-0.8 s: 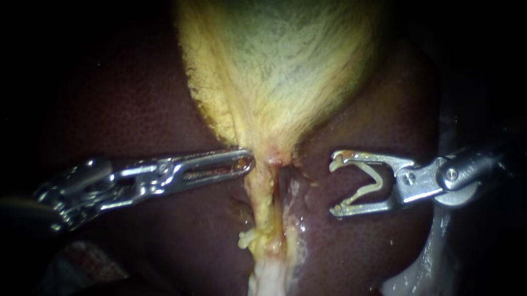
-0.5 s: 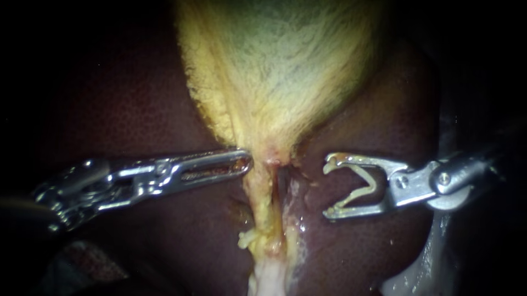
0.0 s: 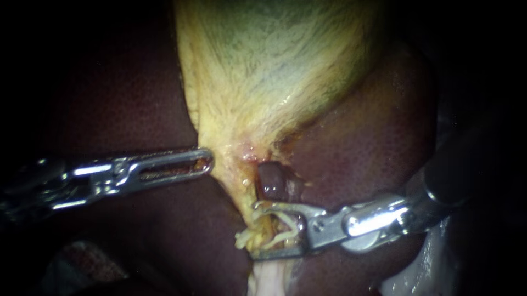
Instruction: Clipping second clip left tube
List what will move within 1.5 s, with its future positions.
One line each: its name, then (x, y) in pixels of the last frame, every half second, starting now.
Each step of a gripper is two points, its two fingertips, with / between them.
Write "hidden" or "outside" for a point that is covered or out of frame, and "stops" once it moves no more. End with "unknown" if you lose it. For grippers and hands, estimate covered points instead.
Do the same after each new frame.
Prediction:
white surgical clip: (278, 228) (277, 217) (264, 226) (252, 234)
left gripper: (212, 156)/(212, 164) (214, 166)/(214, 174) (217, 167)/(217, 175) (220, 168)/(220, 176)
right gripper: (256, 205)/(251, 256) (254, 197)/(253, 242) (243, 212)/(240, 242) (231, 228)/(227, 242)

